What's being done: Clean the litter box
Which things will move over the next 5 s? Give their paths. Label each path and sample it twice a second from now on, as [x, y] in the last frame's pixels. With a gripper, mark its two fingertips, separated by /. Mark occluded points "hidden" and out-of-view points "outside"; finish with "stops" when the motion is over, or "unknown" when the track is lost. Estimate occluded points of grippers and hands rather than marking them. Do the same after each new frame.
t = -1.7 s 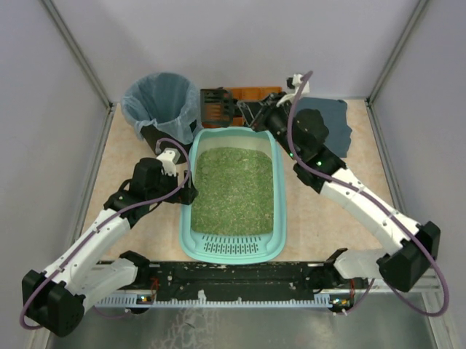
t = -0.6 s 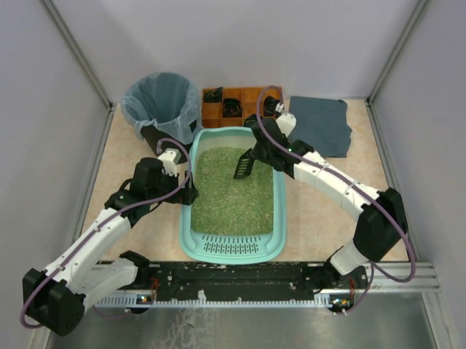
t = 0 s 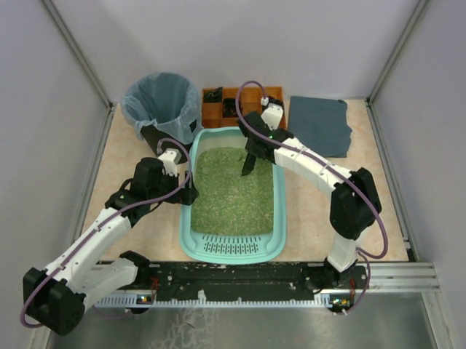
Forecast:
black slotted litter scoop: [250, 159] [244, 157] [237, 157] [232, 163] [233, 172] [239, 170] [244, 170] [249, 169] [253, 170] [253, 175] [255, 177]
small green litter clump: hidden hidden hidden hidden hidden [226, 167] [231, 164] [236, 162] [240, 163] [241, 168] [243, 168]
green litter clump: hidden hidden hidden hidden hidden [226, 175] [231, 173] [236, 171] [238, 171] [239, 175] [241, 178]
robot's left gripper: [176, 189]/[198, 193] [176, 189]/[198, 193] [177, 189]/[198, 193] [177, 189]/[198, 193] [177, 189]/[198, 193] [176, 187]/[197, 191] [176, 187]/[197, 191] [176, 187]/[197, 191] [175, 184]/[196, 187] [153, 129]/[178, 125] [134, 84]/[157, 76]
robot's right gripper: [255, 146]/[257, 146] [250, 143]/[253, 144] [239, 147]/[241, 148] [236, 153]/[238, 154] [242, 161]/[243, 162] [253, 159]/[254, 160] [265, 164]/[266, 165] [272, 164]/[272, 166] [272, 163]/[272, 164] [273, 167]/[274, 169] [274, 170]/[275, 171]

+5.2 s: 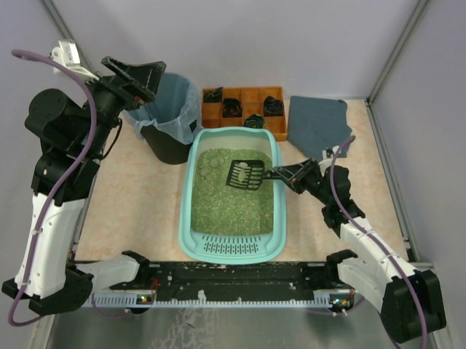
black slotted litter scoop: [256, 175] [256, 172] [256, 172] [248, 172] [245, 159] [236, 135] [218, 100] [195, 85] [181, 87] [172, 95] [178, 82]
small green litter clump: [243, 165] [243, 162] [244, 161] [233, 164] [239, 157] [233, 135] [213, 102] [188, 91] [177, 97] hidden hidden
green litter clump: [242, 176] [242, 173] [242, 172] [235, 174] [229, 165] [217, 142] [199, 108] [179, 95] [171, 100] [161, 111] hidden
robot's left gripper: [139, 71]/[161, 62] [144, 61]/[162, 54] [149, 62]/[165, 57] [153, 101]/[174, 99] [159, 168]/[183, 170] [161, 180]/[184, 186] [156, 180]/[180, 185] [151, 181]/[176, 183] [154, 182]/[179, 185] stops
robot's right gripper: [274, 168]/[275, 170] [275, 167]/[276, 169] [276, 167]/[276, 168] [269, 163]/[269, 165] [267, 156]/[267, 158] [257, 126]/[258, 128] [235, 89]/[236, 91] [206, 75]/[208, 76] [194, 78]/[196, 78] [172, 88]/[175, 86] [177, 85]/[179, 84]

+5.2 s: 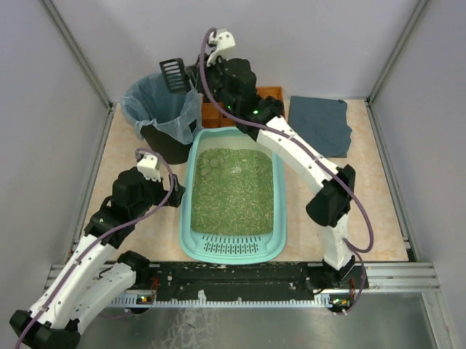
black slotted litter scoop: [182, 76] [233, 95] [255, 154] [250, 171] [235, 165] [224, 160] [226, 163] [233, 167] [243, 172] [247, 174] [243, 178]
green litter clump: [214, 163] [214, 163] [214, 163] [214, 163] [212, 161] [208, 160] [210, 162] [217, 166] [226, 169] [229, 172] [226, 178]
small green litter clump: [221, 160] [221, 160] [221, 160] [221, 160] [218, 158] [214, 157] [216, 158] [223, 162] [232, 165] [234, 167] [229, 171]
robot's left gripper: [159, 183]/[183, 188] [163, 183]/[186, 189] [171, 183]/[192, 190] stops
robot's right gripper: [186, 69]/[188, 68] [242, 88]/[245, 88] [264, 144]/[267, 144] [257, 162]/[260, 163] [247, 159]/[249, 160] [228, 149]/[230, 151] [235, 157]/[237, 158] [245, 158]/[247, 159] [267, 164]/[269, 165] stops

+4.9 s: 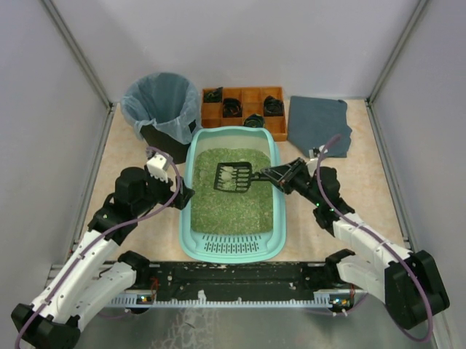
black slotted litter scoop: [243, 177] [244, 178] [242, 178] [240, 174] [235, 152] [220, 118] [204, 94] [190, 89] [179, 90] [170, 90] [167, 89]
green litter clump: [226, 176] [226, 184] [226, 185] [226, 181] [220, 159] [204, 125] [189, 102] [177, 98] [167, 104] [159, 111] hidden
small green litter clump: [229, 169] [231, 178] [230, 179] [227, 174] [222, 152] [206, 119] [191, 96] [179, 92] [167, 98] [161, 107] hidden
robot's right gripper: [263, 169]/[264, 170] [266, 165]/[267, 166] [261, 171]/[262, 172] [255, 169]/[256, 171] [256, 154]/[257, 156] [239, 105]/[240, 106] [220, 78]/[222, 80] [202, 77]/[204, 78] [186, 80]/[189, 80] [172, 84]/[175, 83] [165, 88]/[167, 86]

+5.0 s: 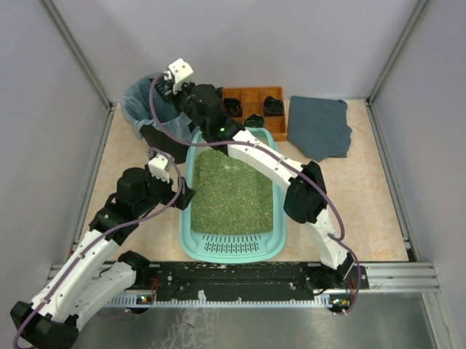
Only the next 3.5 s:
black slotted litter scoop: [167, 89] [169, 77] [219, 113] [252, 152] [251, 183] [242, 192] stops
robot's left gripper: [174, 182]/[195, 191] [172, 181]/[193, 190] [172, 181]/[193, 190] [173, 182]/[194, 190] [173, 182]/[194, 190] [173, 182]/[194, 190] [172, 181]/[193, 190] [154, 177]/[179, 183]
robot's right gripper: [165, 88]/[168, 86] [172, 63]/[175, 63] [234, 91]/[237, 91] [268, 148]/[271, 148] [256, 179]/[258, 179] [244, 182]/[252, 183] [259, 171]/[278, 175] [307, 169]/[330, 175]

